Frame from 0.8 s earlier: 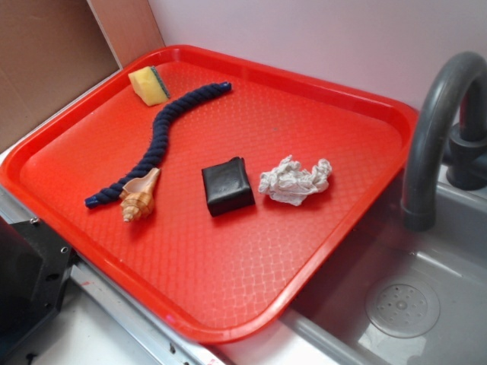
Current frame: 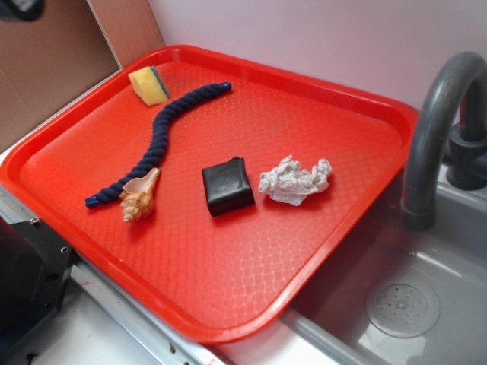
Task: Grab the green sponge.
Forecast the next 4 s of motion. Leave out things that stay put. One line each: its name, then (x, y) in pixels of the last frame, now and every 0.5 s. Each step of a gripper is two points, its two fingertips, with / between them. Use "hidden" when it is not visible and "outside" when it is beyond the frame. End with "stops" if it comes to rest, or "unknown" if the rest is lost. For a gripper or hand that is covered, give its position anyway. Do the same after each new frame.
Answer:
yellow and green sponge: (149, 86) (149, 86) (149, 86) (149, 86) (149, 86) (148, 87) (146, 88) (135, 71) (119, 42)
robot's right gripper: outside/(26, 11) (30, 29)/(87, 15) (65, 50)/(116, 26) (94, 58)/(137, 33) (119, 77)/(158, 50) (128, 104)/(167, 79) (130, 107)/(157, 91) (136, 106)/(153, 99) (122, 60)/(140, 57)

